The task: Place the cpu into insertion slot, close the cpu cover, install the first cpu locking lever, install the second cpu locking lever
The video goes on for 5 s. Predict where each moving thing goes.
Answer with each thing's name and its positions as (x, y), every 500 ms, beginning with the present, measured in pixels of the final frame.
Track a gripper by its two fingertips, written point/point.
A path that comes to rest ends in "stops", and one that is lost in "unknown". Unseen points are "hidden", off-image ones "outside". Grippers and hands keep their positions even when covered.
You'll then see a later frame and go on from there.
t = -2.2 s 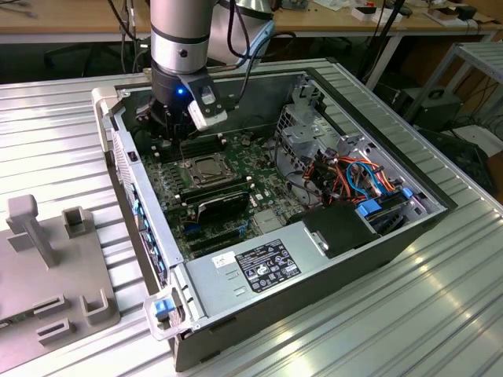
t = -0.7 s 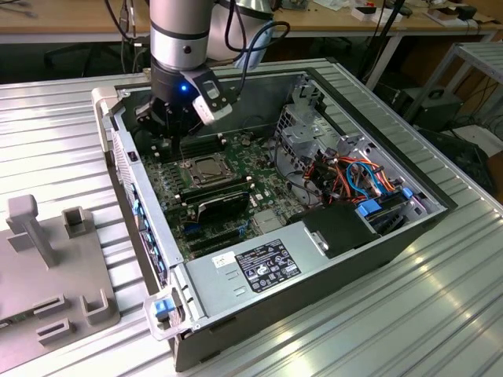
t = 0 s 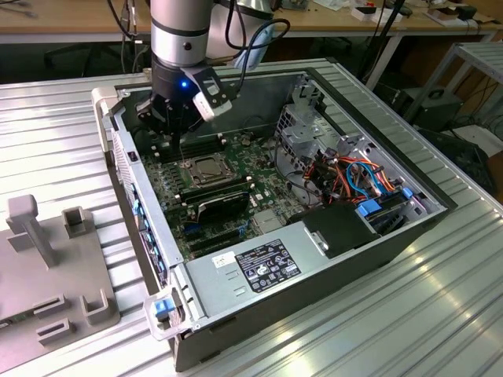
gripper: (176, 147)/(176, 147) (178, 145)/(178, 145) (181, 144)/(181, 144) (185, 143)/(185, 144) (185, 143)/(185, 144) (186, 144)/(186, 144) (188, 147)/(187, 147) (188, 149)/(187, 149) (185, 150)/(185, 150) (180, 151)/(180, 151) (178, 149)/(177, 149)

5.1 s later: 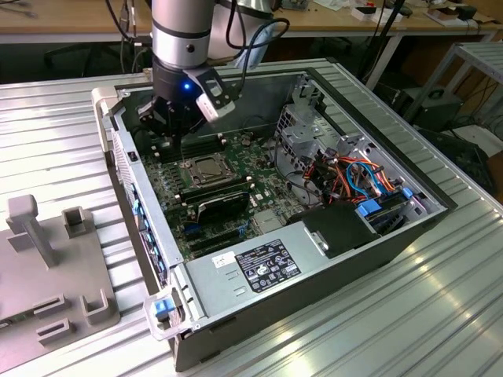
metal CPU locking lever: (182, 152) (183, 151) (186, 151) (192, 150) (197, 150) stops
gripper: (177, 148)/(177, 148) (175, 144)/(175, 144) (182, 142)/(182, 142) (192, 140)/(192, 140) (199, 141)/(198, 141) (209, 142)/(209, 142) stops

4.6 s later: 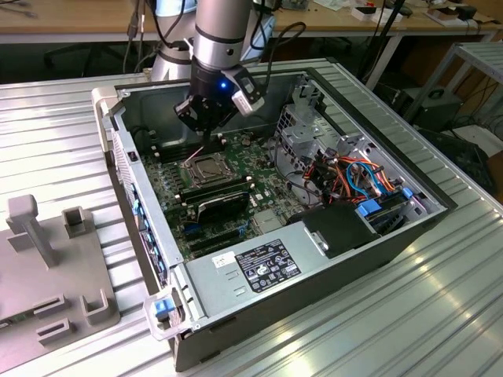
gripper: (205, 140)/(204, 140) (207, 143)/(206, 143) (209, 145)/(209, 145) (210, 147)/(209, 147) stops

